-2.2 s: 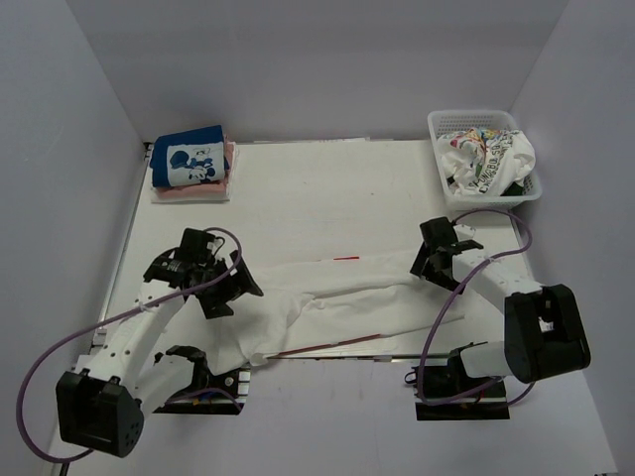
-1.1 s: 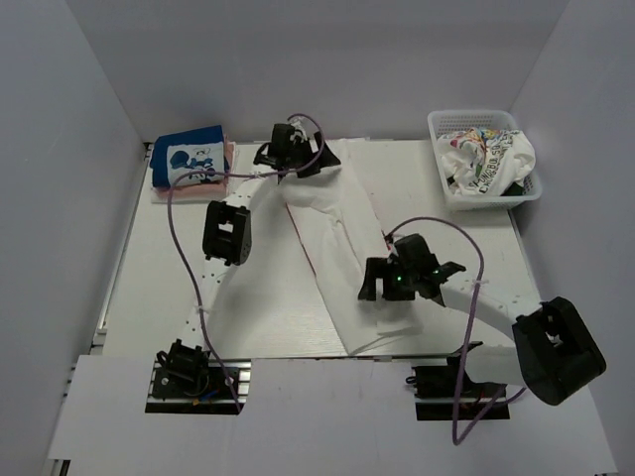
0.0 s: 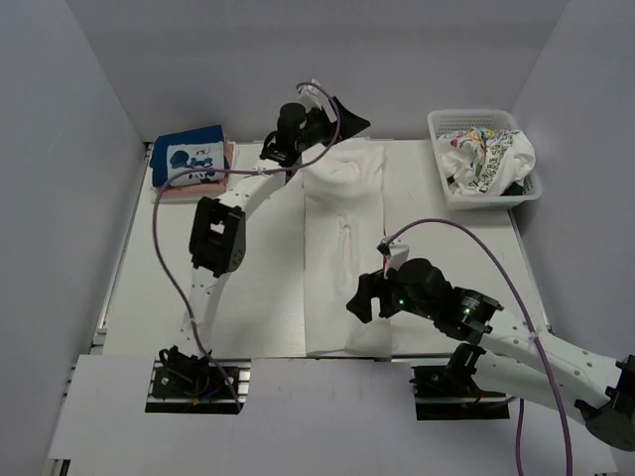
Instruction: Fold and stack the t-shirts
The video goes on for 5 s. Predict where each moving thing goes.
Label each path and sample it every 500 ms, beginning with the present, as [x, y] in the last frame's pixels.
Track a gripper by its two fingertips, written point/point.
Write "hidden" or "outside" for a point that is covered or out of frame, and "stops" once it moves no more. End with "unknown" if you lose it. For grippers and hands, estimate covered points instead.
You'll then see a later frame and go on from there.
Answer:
white t-shirt with red Coca-Cola print: [345, 251] [345, 251] [345, 251] [345, 251] [345, 244] [344, 224] [344, 216] stops
robot's left gripper: [352, 131]/[369, 124] [310, 282]/[333, 279] [297, 351]/[313, 349] [309, 356]/[314, 356] [317, 343]/[317, 343] [320, 270]/[320, 270] [312, 233]/[312, 233] [309, 222]/[313, 221] [283, 209]/[308, 199] [293, 261]/[312, 256] [312, 264]/[312, 264]
robot's right gripper: [347, 305]/[371, 294] [369, 335]/[398, 335] [368, 342]/[396, 343] [368, 346]/[386, 347] [380, 340]/[380, 340] [382, 271]/[382, 271] [382, 230]/[382, 230] [368, 217]/[381, 220] [361, 197]/[389, 204] [374, 256]/[401, 263] [377, 264]/[388, 268]

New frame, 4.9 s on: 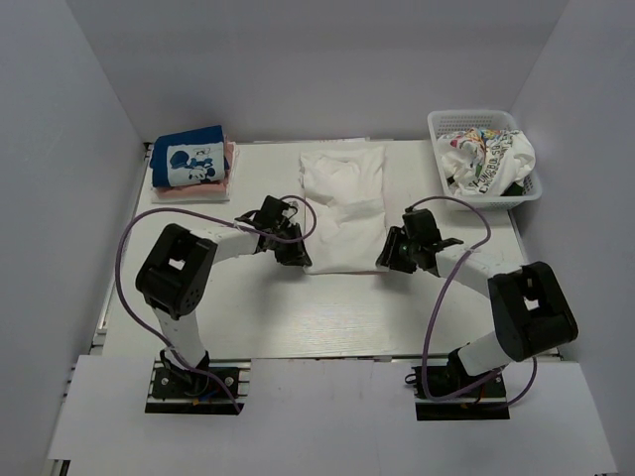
white t-shirt with red Coca-Cola print: [344, 211] [343, 222] [339, 240] [335, 221] [324, 206] [320, 192] [317, 180] [318, 184] [320, 219] [316, 268] [315, 268]
robot's left gripper: [308, 264]/[310, 263] [311, 275]/[311, 275] [312, 283]/[312, 283] [303, 218]/[303, 218] [287, 195]/[287, 195] [264, 168]/[287, 154] [272, 158]/[294, 146] [295, 184]/[315, 174] [293, 228]/[316, 223] [282, 254]/[308, 249] [277, 242]/[304, 236]
robot's right gripper: [377, 262]/[388, 265] [382, 275]/[382, 275] [386, 269]/[386, 269] [378, 216]/[378, 216] [365, 188]/[365, 188] [337, 142]/[358, 150] [330, 138]/[351, 141] [322, 171]/[340, 178] [328, 211]/[347, 218] [334, 250]/[354, 249] [318, 233]/[336, 235]

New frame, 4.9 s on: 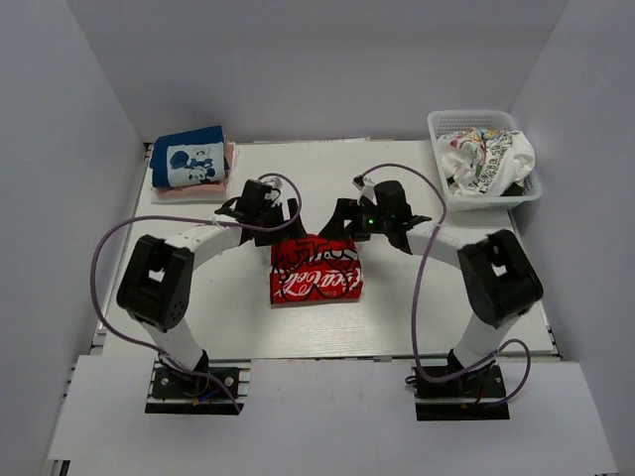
white t-shirt with red Coca-Cola print: [316, 270] [314, 264] [313, 259] [313, 259] [321, 260] [323, 261] [299, 236] [259, 191] [226, 157] [210, 149] [194, 142]
robot's left gripper: [280, 241]/[306, 236] [274, 236]/[300, 229] [262, 216]/[290, 210] [256, 258]/[284, 253] [281, 244]/[300, 243] [296, 246]/[296, 246] [275, 203]/[275, 203] [241, 157]/[241, 157] [209, 109]/[209, 109] [174, 103]/[174, 103] [152, 122]/[152, 122]
robot's right gripper: [319, 234]/[338, 234] [323, 228]/[340, 232] [331, 210]/[348, 205] [348, 235]/[368, 227] [353, 243]/[375, 238] [361, 238]/[386, 235] [368, 238]/[395, 236] [374, 237]/[402, 236] [374, 230]/[402, 230] [365, 224]/[393, 224] [358, 220]/[384, 220]

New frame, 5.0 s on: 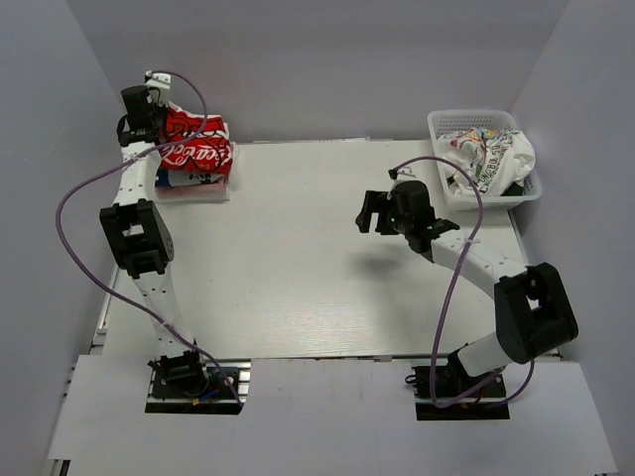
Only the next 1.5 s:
robot's left gripper: [152, 123]/[152, 123] [146, 136]/[154, 137] [143, 128]/[173, 131] [184, 132]/[210, 130]

